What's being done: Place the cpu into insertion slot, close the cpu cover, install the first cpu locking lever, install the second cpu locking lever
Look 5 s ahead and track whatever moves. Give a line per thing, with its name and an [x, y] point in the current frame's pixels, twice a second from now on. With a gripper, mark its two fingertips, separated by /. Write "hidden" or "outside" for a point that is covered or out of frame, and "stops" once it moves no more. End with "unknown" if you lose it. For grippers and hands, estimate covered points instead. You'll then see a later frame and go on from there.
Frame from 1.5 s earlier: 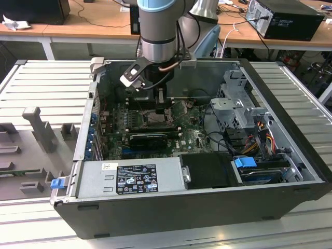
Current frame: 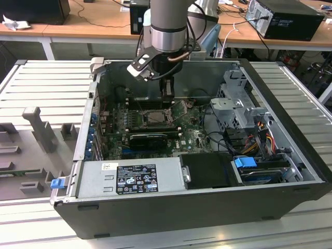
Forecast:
gripper: [165, 108]/[165, 108] [168, 107]/[168, 107] [169, 105]/[169, 104] [176, 104]/[176, 104] [184, 104]/[184, 104] [191, 106]/[191, 106] [193, 109]/[193, 109] [190, 109]/[190, 109] [189, 109]/[189, 109] stops

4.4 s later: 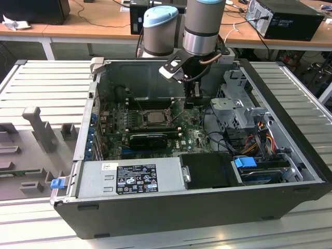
gripper: [188, 109]/[188, 109] [187, 109]/[187, 109] [186, 110]/[186, 109] [185, 110]/[185, 110] [184, 110]/[184, 110] [183, 110]/[183, 110] [182, 110]/[182, 110] [182, 110]/[182, 110] [180, 111]/[180, 110] stops

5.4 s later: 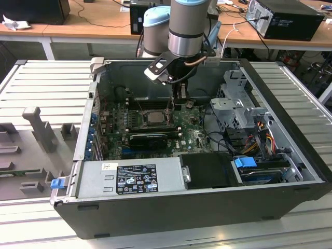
metal cpu cover: [170, 109] [169, 109] [168, 109] [167, 109] [165, 111] [162, 113] [160, 115] [157, 117] stops
gripper: [177, 111]/[177, 111] [176, 111]/[176, 111] [175, 111]/[175, 111] [173, 111]/[173, 111] [170, 112]/[170, 112] [163, 115]/[163, 115] [158, 116]/[158, 115] [157, 116]/[157, 115] [156, 116]/[156, 115] [156, 114]/[156, 114] [156, 113]/[156, 112]

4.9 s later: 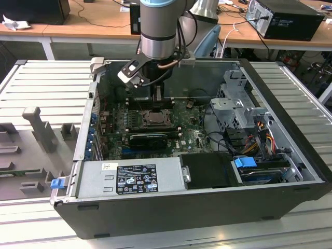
gripper: [156, 113]/[156, 113] [156, 111]/[156, 111] [156, 107]/[156, 107] [157, 103]/[157, 102] [157, 100]/[157, 99] stops

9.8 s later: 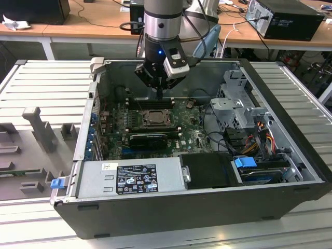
gripper: [159, 100]/[159, 100] [159, 100]/[159, 100] [156, 100]/[156, 100] [151, 101]/[150, 101] [147, 102]/[147, 102] [137, 103]/[136, 103] [130, 104]/[130, 104] [130, 101]/[130, 101] [131, 100]/[131, 100] [133, 100]/[133, 100] [135, 100]/[135, 100]

